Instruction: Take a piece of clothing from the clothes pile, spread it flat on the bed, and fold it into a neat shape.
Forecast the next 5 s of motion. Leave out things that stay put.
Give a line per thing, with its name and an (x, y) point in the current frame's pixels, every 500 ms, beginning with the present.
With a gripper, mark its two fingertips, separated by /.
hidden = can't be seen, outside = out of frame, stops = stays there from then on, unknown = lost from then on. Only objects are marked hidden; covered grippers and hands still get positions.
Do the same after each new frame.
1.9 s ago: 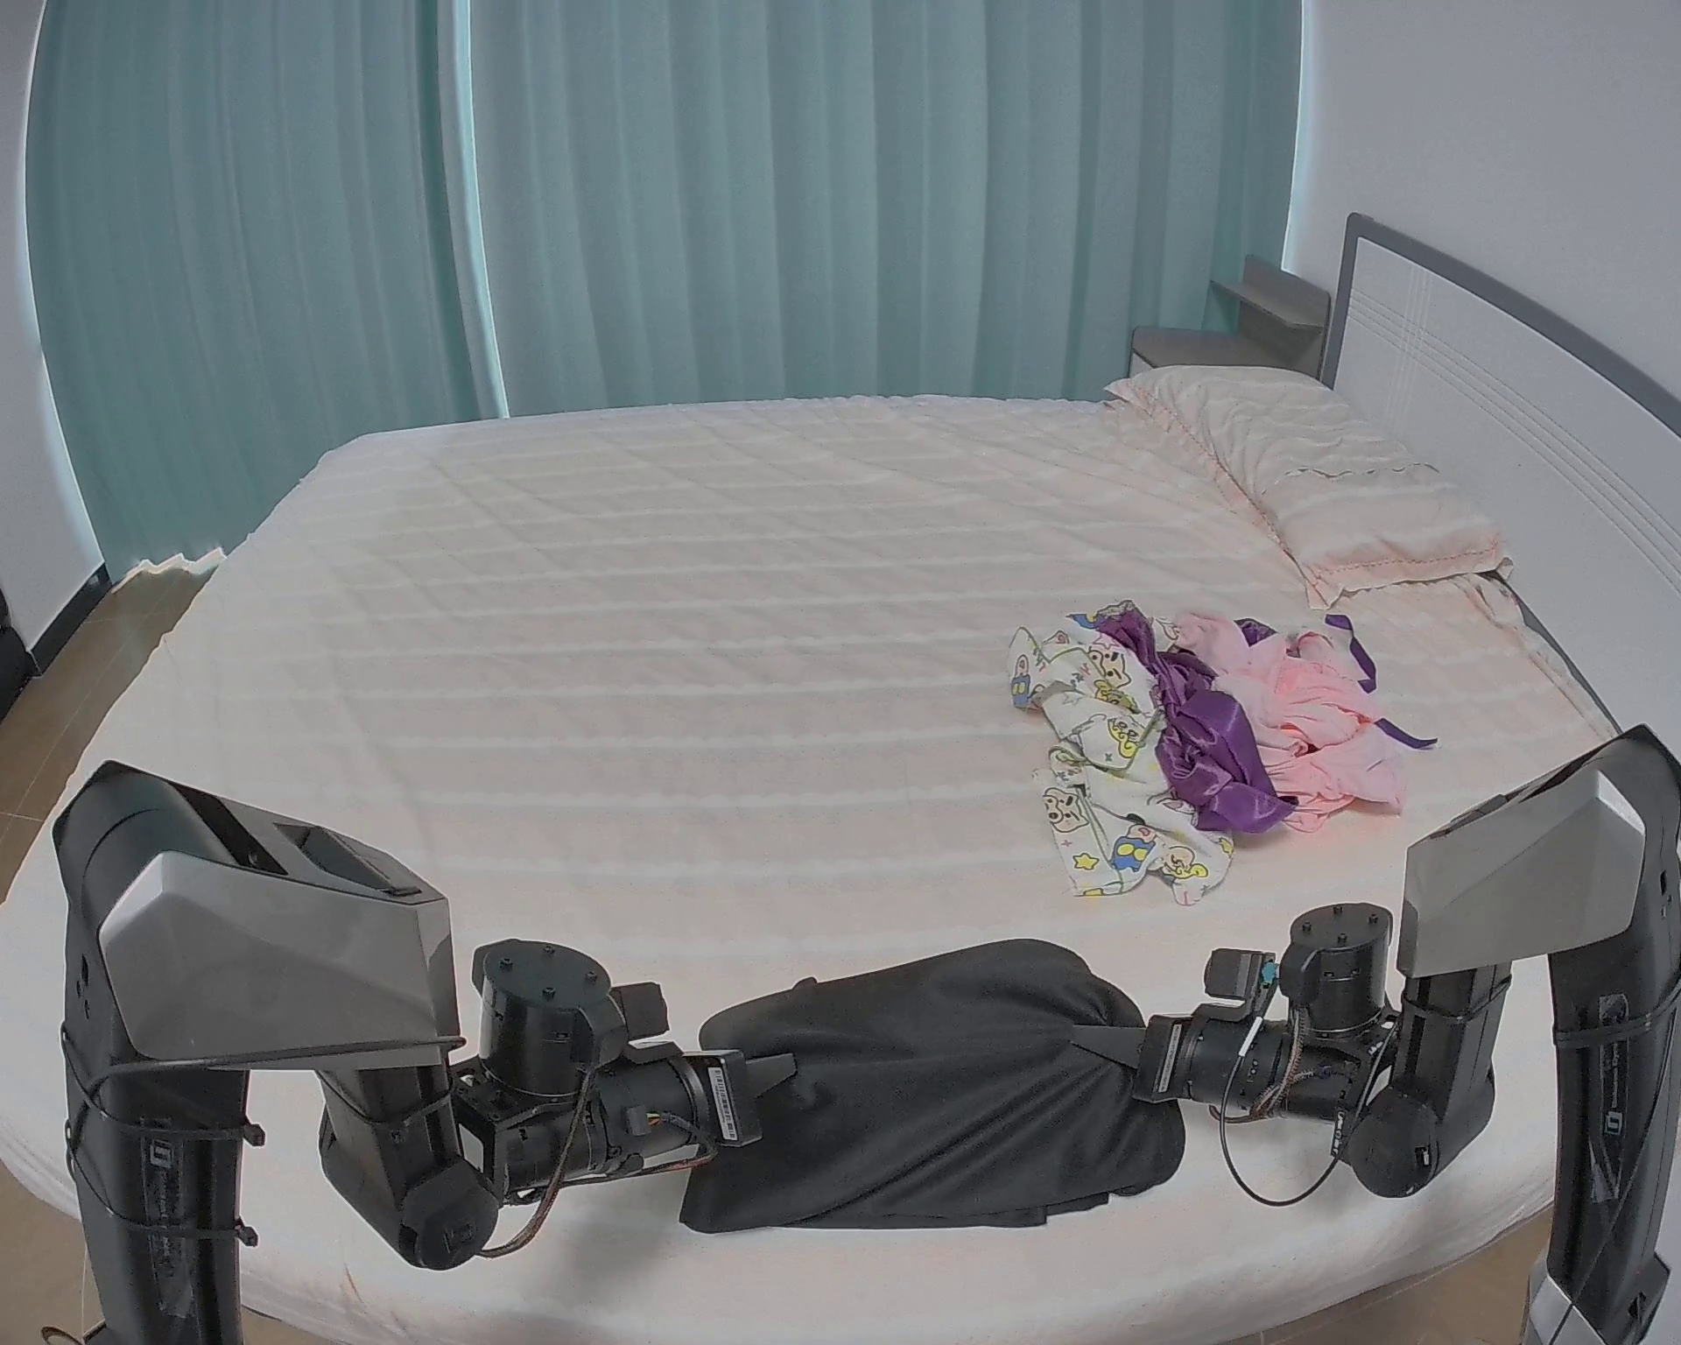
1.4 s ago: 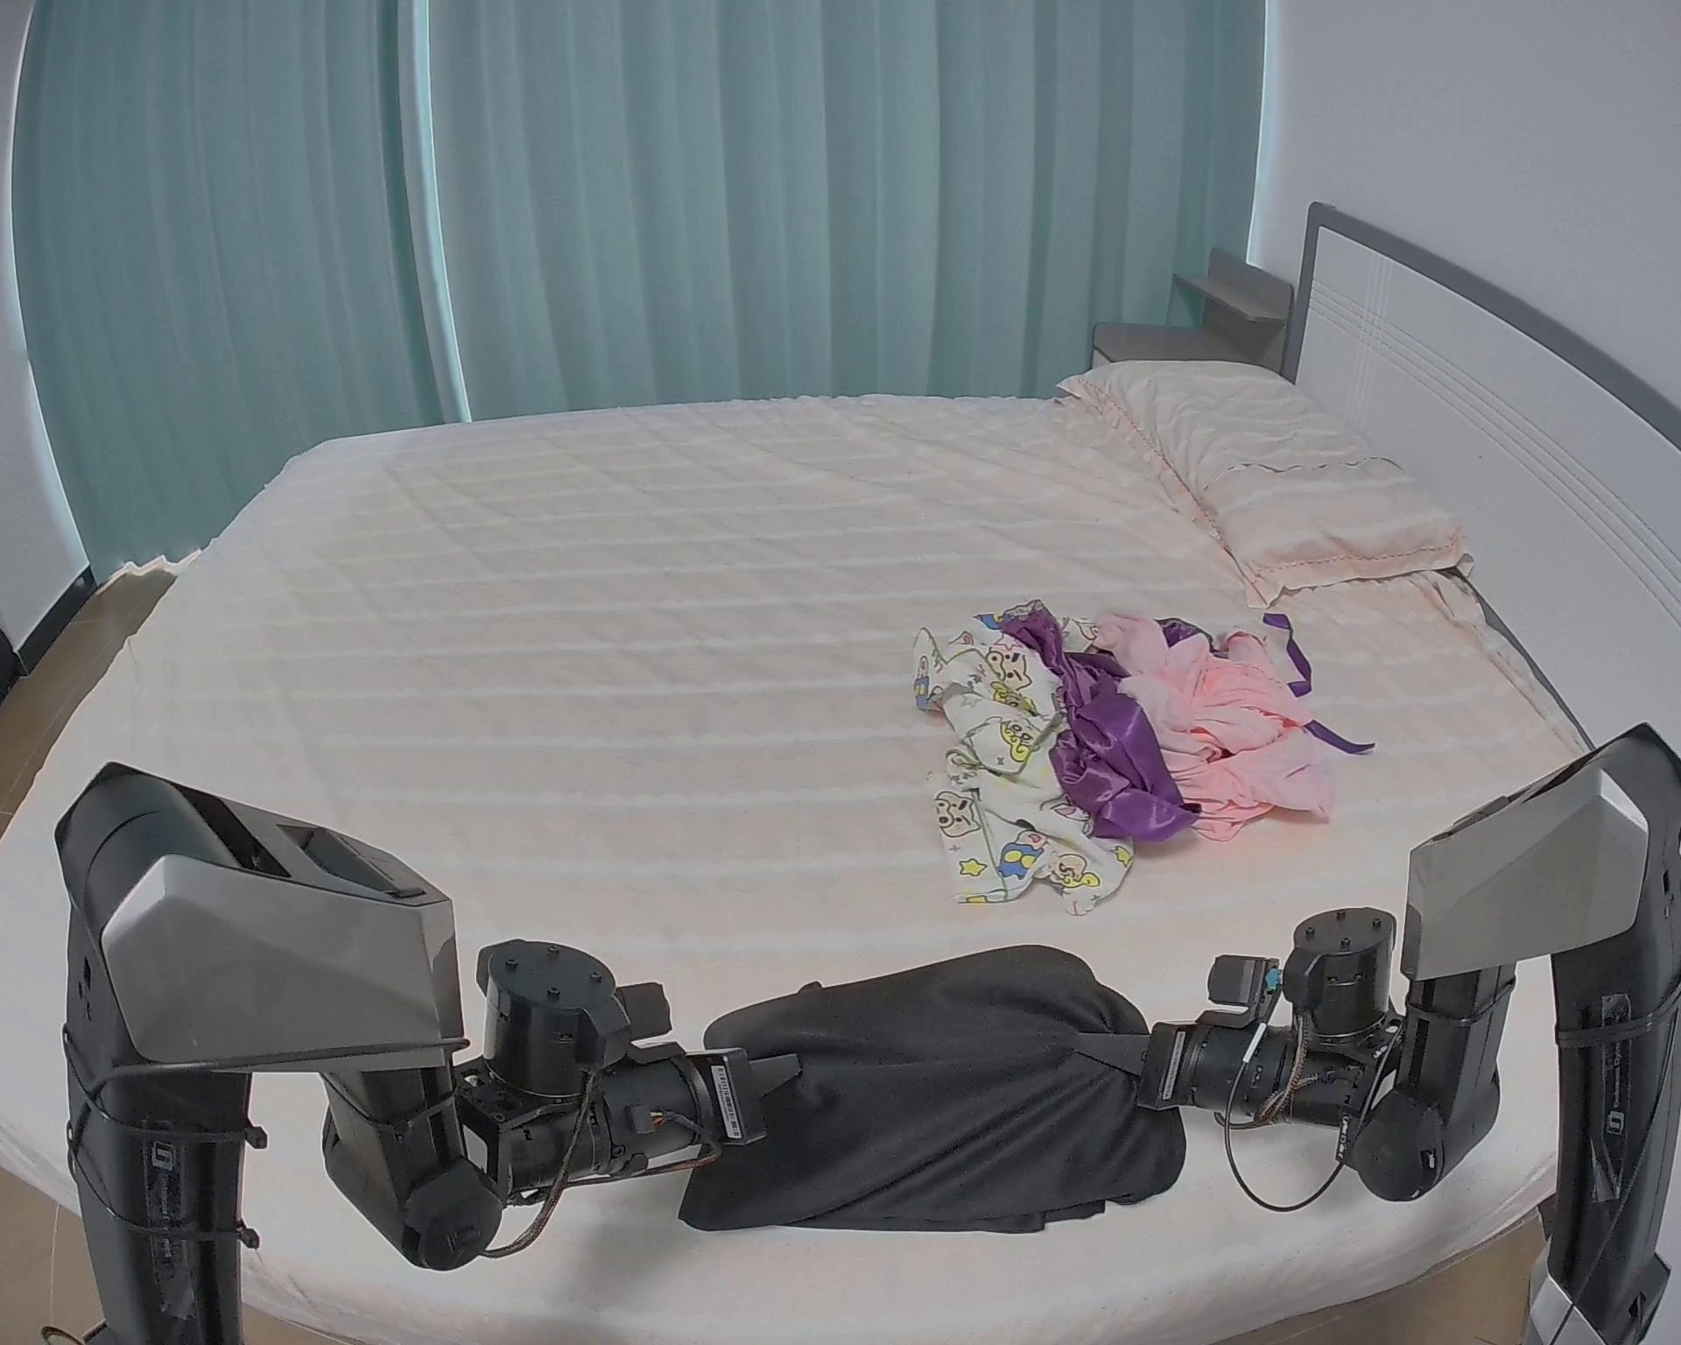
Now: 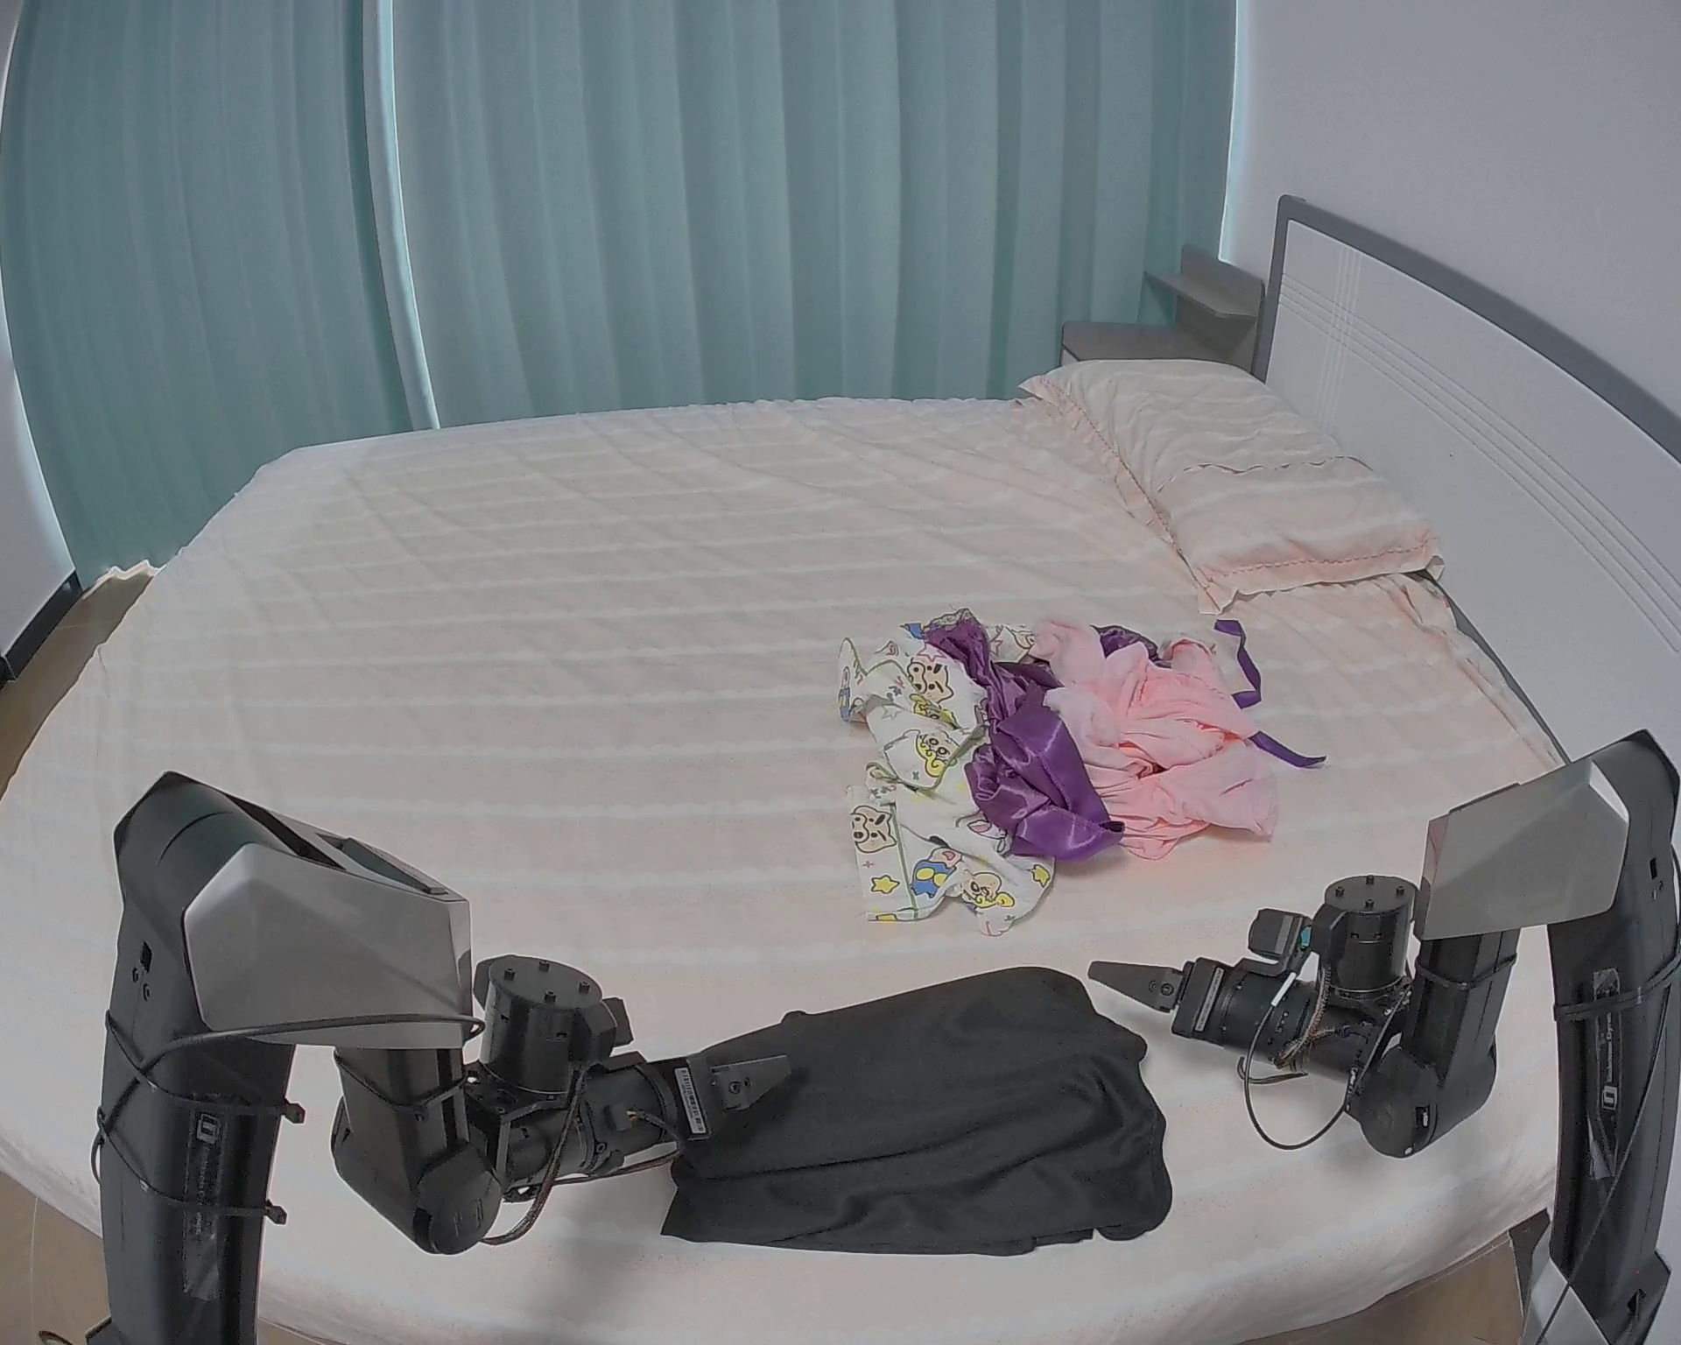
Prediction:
black garment: (925, 1119) (925, 1119) (922, 1109) (919, 1096) (914, 1093) (914, 1093) (913, 1054) (911, 1006) stops
robot's left gripper: (678, 1078)/(779, 1062) (722, 1060)/(731, 1059) (726, 1038)/(735, 1036) (711, 1019)/(720, 1016) (681, 1015)/(745, 996) (656, 1038)/(749, 1006) (667, 1070)/(760, 1050) (661, 1087)/(759, 1078) (669, 1081)/(768, 1072) (716, 1102)/(722, 1102) (712, 1098)/(718, 1098)
robot's right gripper: (1096, 965)/(1160, 986) (1070, 975)/(1132, 1004) (1040, 971)/(1054, 980) (1056, 927)/(1060, 930) (1044, 926)/(1072, 943) (1083, 918)/(1146, 959) (1086, 930)/(1150, 968) (1074, 956)/(1144, 986) (1074, 976)/(1147, 998) (1063, 1073)/(1132, 1072) (1100, 1098)/(1106, 1097)

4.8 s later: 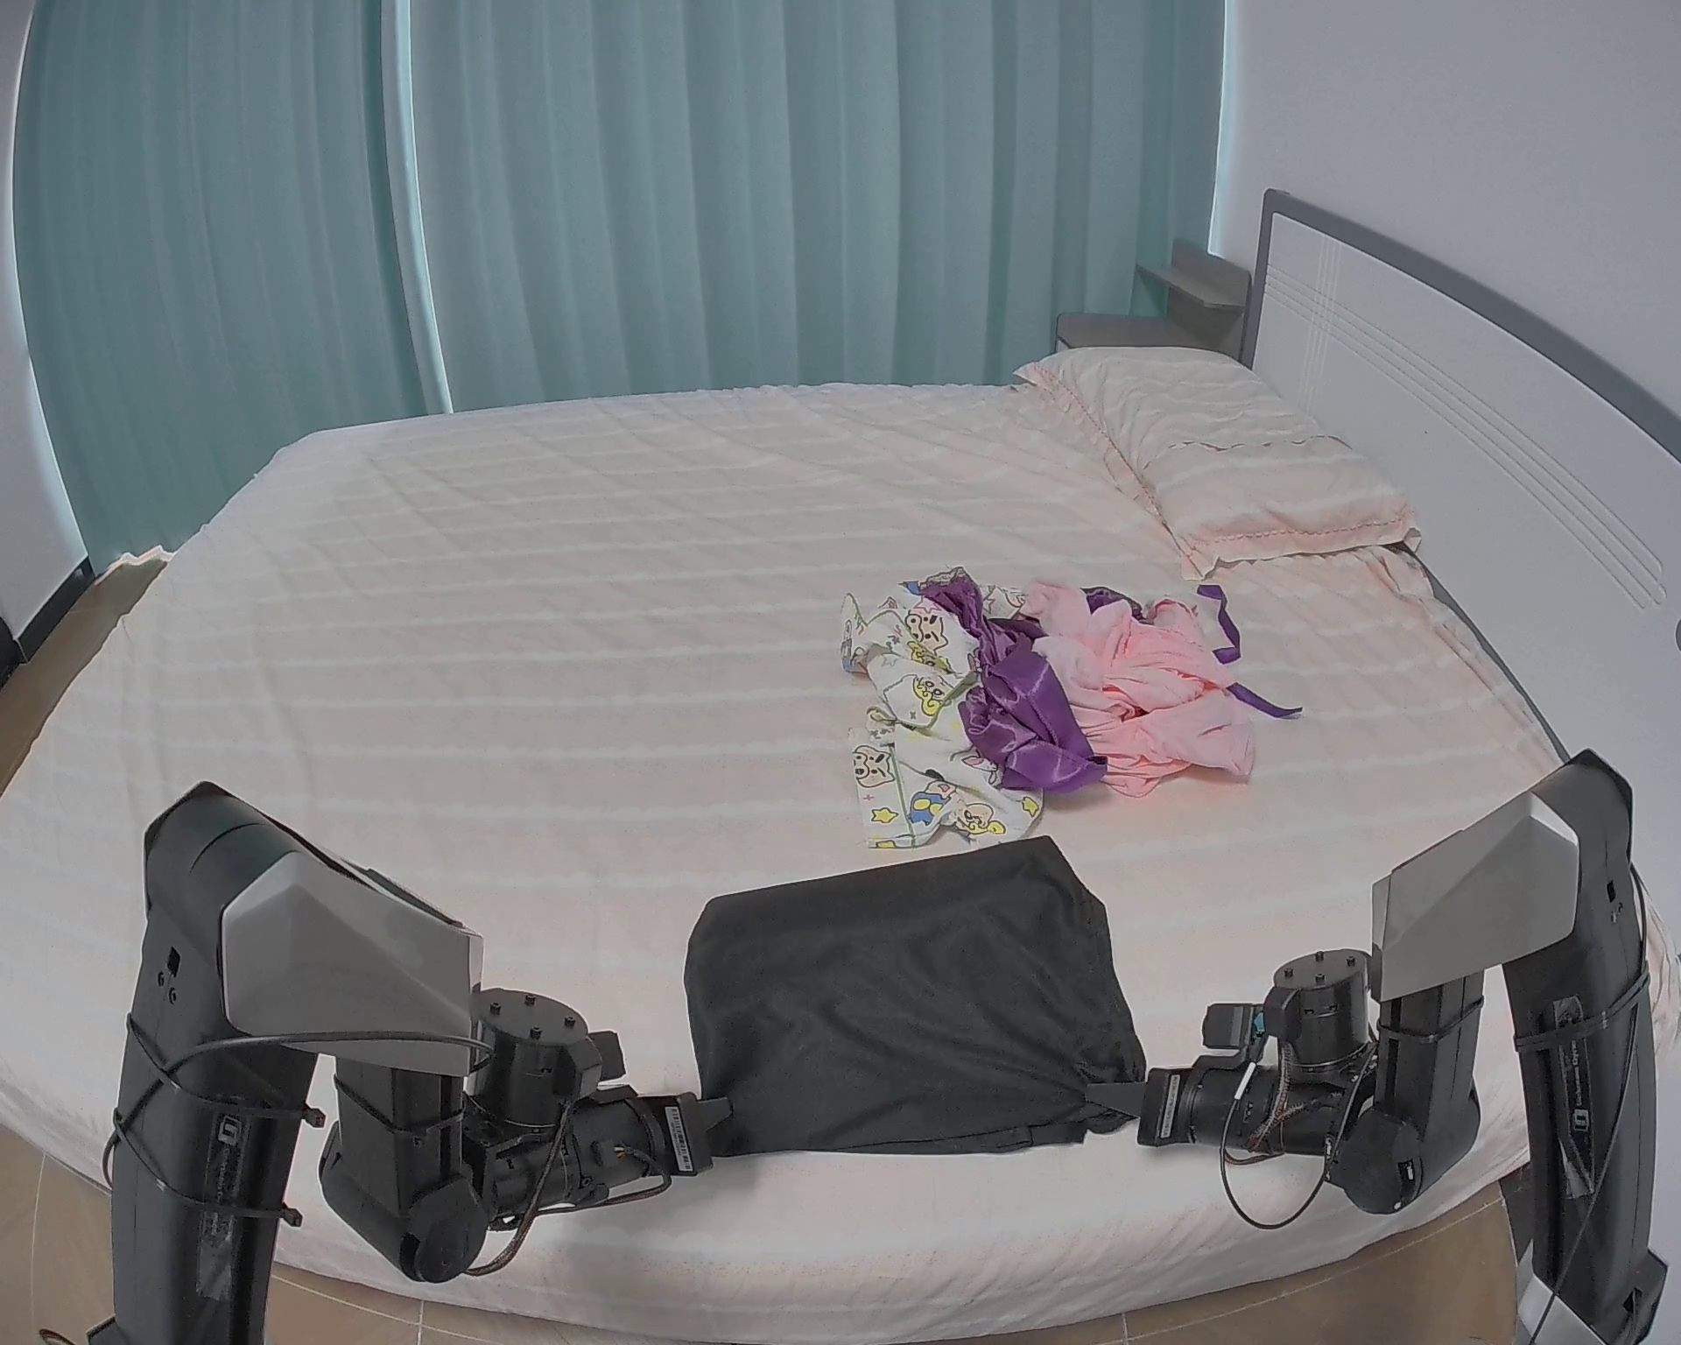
robot's left gripper: (715, 1103)/(722, 1103) (703, 1111)/(709, 1111) (686, 1113)/(693, 1112) (633, 1106)/(738, 1093) (611, 1024)/(700, 980) (610, 1004)/(695, 954) (613, 997)/(699, 948) (678, 932)/(757, 866) (726, 933)/(807, 874) (713, 948)/(800, 902) (681, 927)/(762, 868)
robot's right gripper: (1092, 1087)/(1098, 1086) (1106, 1109)/(1111, 1108) (1108, 1122)/(1114, 1121) (1091, 1068)/(1165, 1060) (1081, 879)/(1140, 923) (1071, 911)/(1074, 914) (1079, 889)/(1087, 895) (1079, 852)/(1138, 902) (1091, 842)/(1149, 893) stops

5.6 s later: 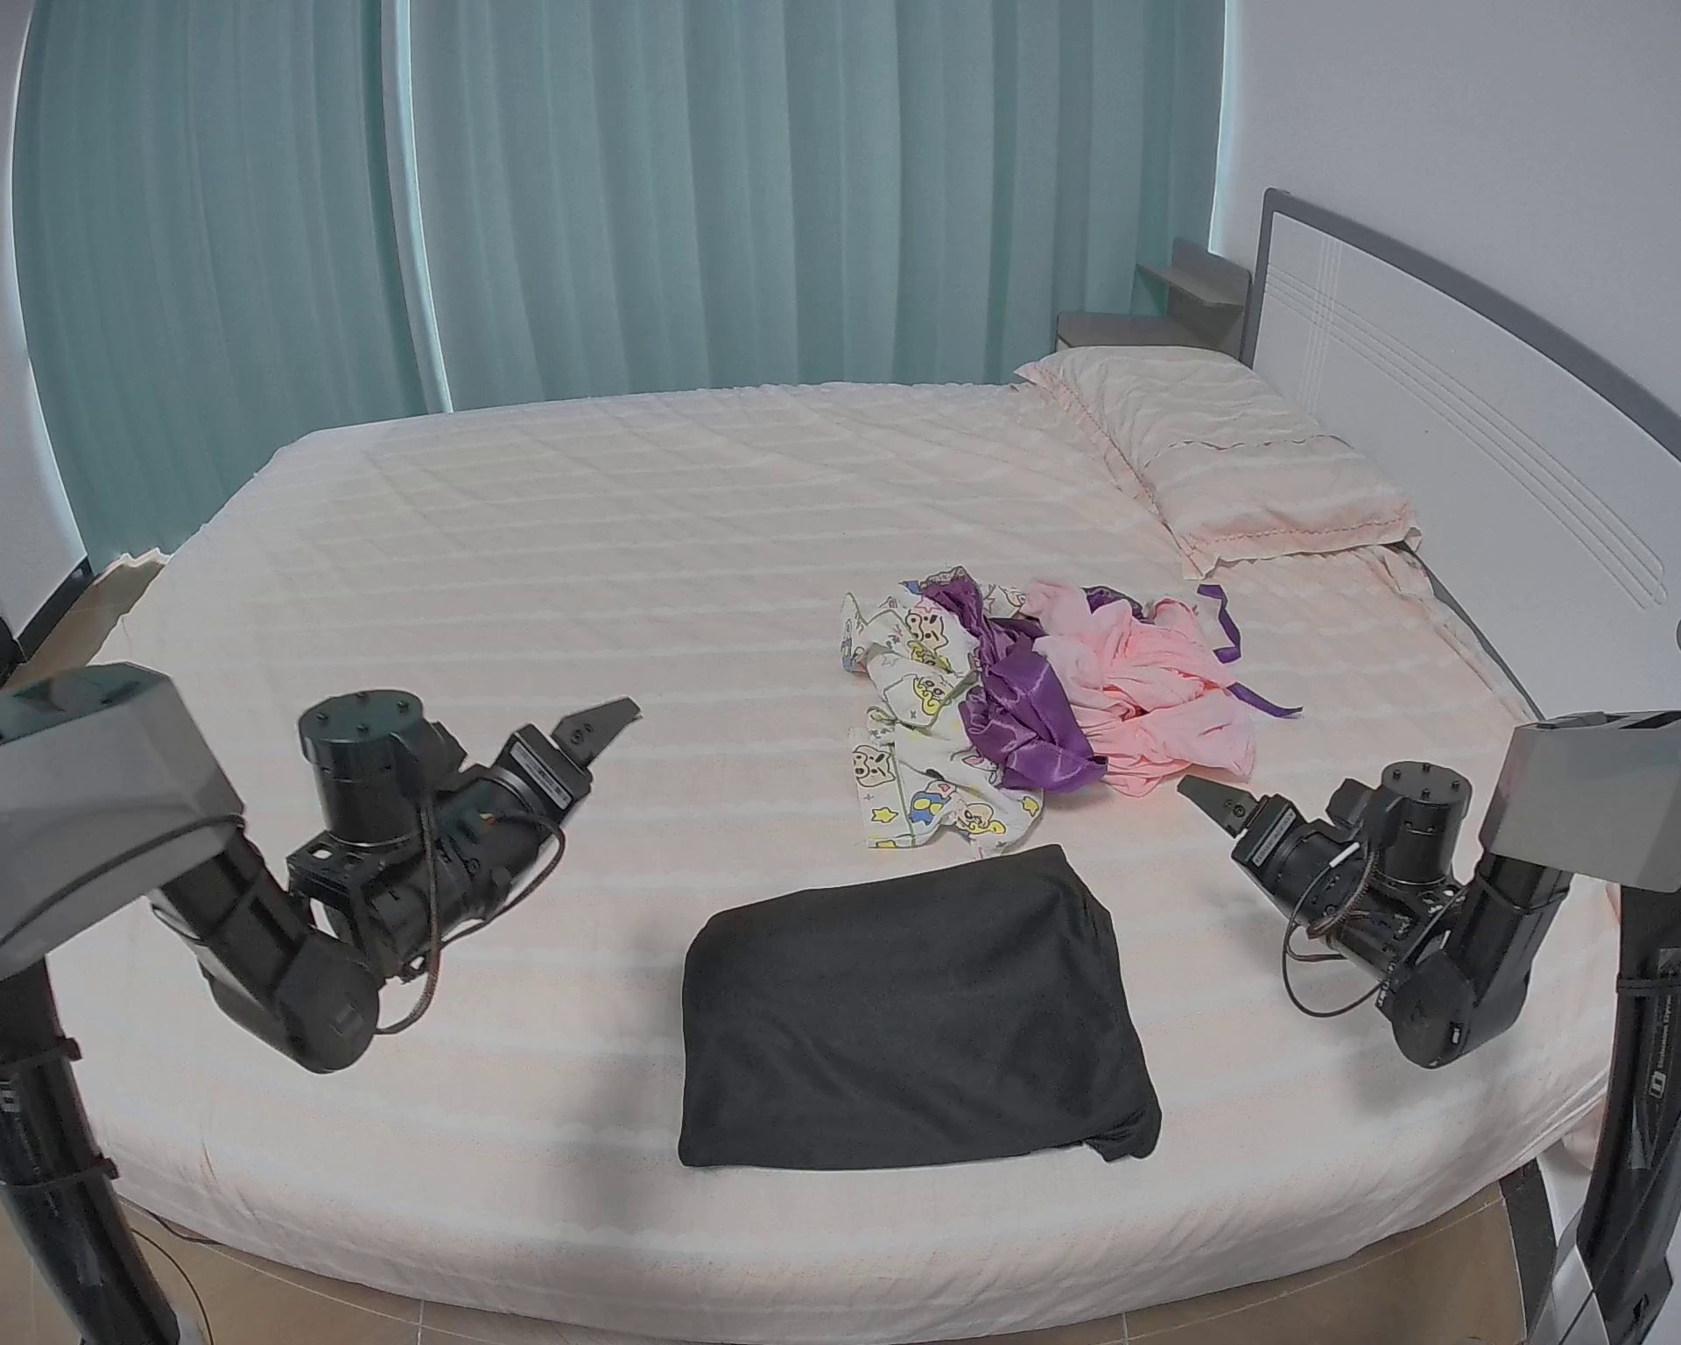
robot's left gripper: (562, 797)/(628, 708) (357, 744)/(422, 646) (178, 864)/(233, 800) (89, 1033)/(149, 1032) (11, 1076)/(109, 1105) (16, 1095)/(123, 1125) (37, 1103)/(145, 1141) (76, 1119)/(192, 1179) stops
robot's right gripper: (1189, 782)/(1243, 842) (1328, 742)/(1384, 795) (1496, 811)/(1538, 854) (1559, 1049)/(1601, 1045) (1576, 1134)/(1659, 1075) (1628, 1085)/outside (1639, 1078)/outside (1579, 1133)/(1668, 1073) stops

